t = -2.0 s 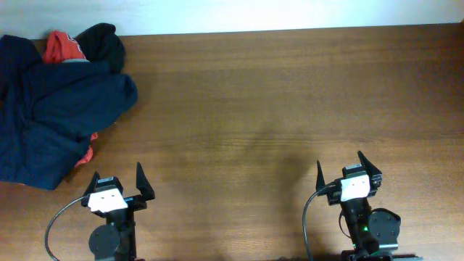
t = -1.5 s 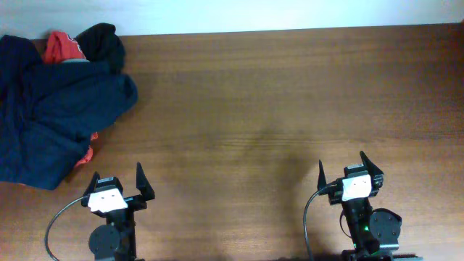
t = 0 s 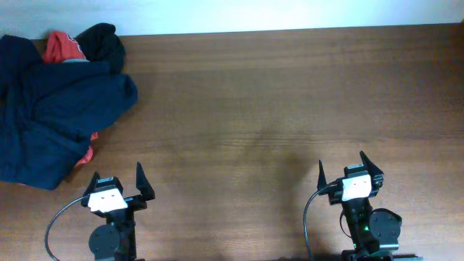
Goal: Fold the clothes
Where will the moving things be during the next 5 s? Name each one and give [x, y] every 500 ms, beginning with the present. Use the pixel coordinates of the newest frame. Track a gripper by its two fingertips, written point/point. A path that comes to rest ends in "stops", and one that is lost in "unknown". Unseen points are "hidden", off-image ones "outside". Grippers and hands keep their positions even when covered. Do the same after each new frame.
robot's left gripper: [98, 173]/[138, 165] [98, 173]/[138, 165] [98, 173]/[138, 165] [99, 173]/[138, 165] [98, 173]/[138, 165] [98, 173]/[138, 165] [98, 173]/[137, 164] [112, 159]/[153, 161] [118, 130]/[161, 143] [122, 59]/[157, 65] [120, 82]/[151, 77]
robot's right gripper: [322, 161]/[361, 153] [322, 161]/[361, 153] [322, 161]/[361, 153] [322, 161]/[361, 153] [322, 161]/[361, 153] [322, 161]/[361, 153] [321, 161]/[360, 152] [300, 172]/[334, 151] [316, 150]/[358, 126] [315, 18]/outside [295, 20]/[318, 13]

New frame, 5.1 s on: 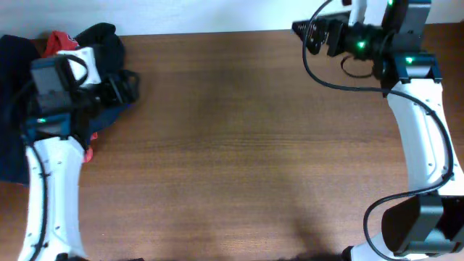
navy blue shorts: [51, 111] [51, 111] [51, 111] [51, 111] [52, 110] [54, 109] [58, 87] [156, 73] [243, 62] [199, 52] [201, 52]
robot's left gripper: [101, 88]/[135, 77] [28, 129]/[57, 100] [9, 167]/[21, 137] [5, 168]/[17, 140] outside/[18, 129] [28, 132]/[28, 132] [18, 66]/[19, 66] outside outside outside outside
robot's right gripper: [293, 30]/[316, 25] [285, 73]/[304, 68] [269, 87]/[293, 79] [258, 95]/[285, 82] [258, 93]/[286, 80] [260, 92]/[288, 79] [269, 86]/[298, 77] [341, 67]/[376, 71] [353, 76]/[386, 83] [277, 97]/[306, 87] [221, 102]/[249, 94]

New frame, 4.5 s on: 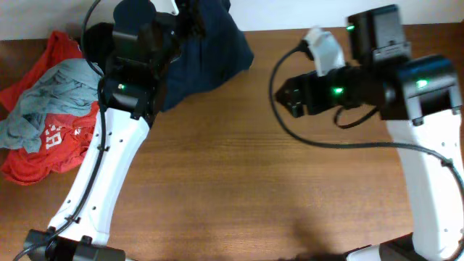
navy blue shorts: [199, 52] [201, 52] [203, 52] [233, 57] [220, 63] [211, 66] [207, 68] [198, 83] [199, 80] [197, 78] [205, 78]
robot's left gripper: outside outside outside outside outside [172, 12]/[173, 12] [171, 4]/[171, 4] [171, 8]/[172, 8] [173, 9]/[174, 9] stops
robot's right gripper: [277, 97]/[306, 87] [221, 102]/[249, 94] [184, 123]/[209, 115] [189, 109]/[214, 105] [234, 94]/[234, 94] [251, 93]/[251, 93] [218, 107]/[235, 109] [219, 98]/[235, 104] [206, 99]/[223, 104] [209, 105]/[226, 111] [221, 109]/[221, 109]

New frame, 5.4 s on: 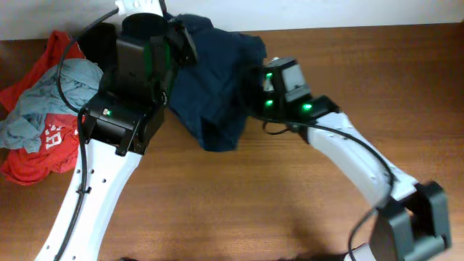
navy blue shorts: [212, 78] [232, 113] [237, 120] [244, 119] [254, 116] [265, 113] [265, 113] [265, 114] [265, 113] [266, 98] [256, 91]
robot's left gripper: [170, 25]/[172, 25] [127, 64]/[167, 54] [158, 106]/[193, 107] [181, 124]/[209, 130] [224, 154]/[247, 167] [266, 168]/[291, 175] [254, 175]/[276, 180] [253, 173]/[269, 176] [258, 170]/[259, 170] [234, 143]/[234, 143] [172, 53]/[172, 53]
robot's right gripper: [250, 99]/[250, 99] [297, 93]/[297, 93] [304, 94]/[304, 94] [311, 93]/[311, 93] [326, 87]/[326, 87] [332, 83]/[333, 83] [332, 83]/[333, 84] [333, 85]/[333, 85] [332, 86]/[332, 86] [344, 86]/[344, 86] [350, 91]/[350, 91]

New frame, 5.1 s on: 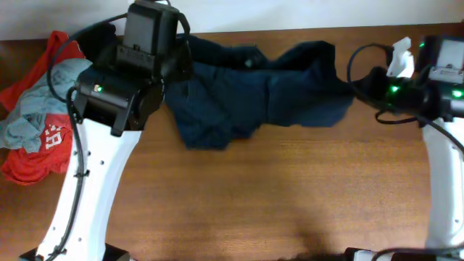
navy blue shorts: [250, 93] [249, 108] [241, 113] [223, 117] [214, 120] [216, 122] [216, 123] [215, 121] [225, 91] [216, 80] [214, 80]
robot's left gripper: [170, 51]/[171, 51] [170, 61]/[170, 61] [173, 60]/[173, 60] [176, 58]/[176, 58] [187, 60]/[188, 60] [187, 61]/[187, 61] [187, 61]/[187, 61] [188, 57]/[188, 57] [197, 11]/[197, 11] outside [206, 1]/[206, 2]
robot's right gripper: [354, 87]/[354, 87] [351, 100]/[351, 100] [348, 101]/[348, 101] [334, 88]/[348, 92] [283, 86]/[294, 90] [263, 92]/[274, 96] [267, 106]/[267, 106] [297, 87]/[297, 87] [268, 85]/[277, 90] [266, 85]/[276, 91] [269, 94]/[279, 100]

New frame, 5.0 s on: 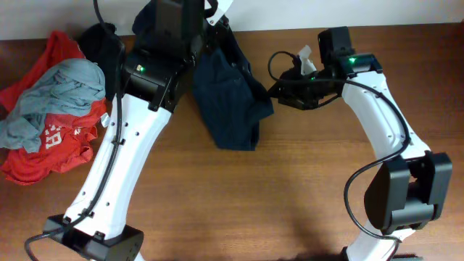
navy blue shorts: [214, 80] [214, 80] [214, 81] [213, 81] [213, 81] [213, 81] [213, 81] [212, 82] [212, 83] [208, 86] [204, 89]
robot's right gripper: [269, 94]/[279, 100] [268, 99]/[278, 106] [257, 106]/[268, 114] [261, 111]/[271, 117] [273, 108]/[280, 114] [258, 107]/[266, 114] [258, 103]/[269, 112] [260, 103]/[272, 113] [261, 117]/[266, 121] [257, 122]/[269, 131] [248, 124]/[263, 133]

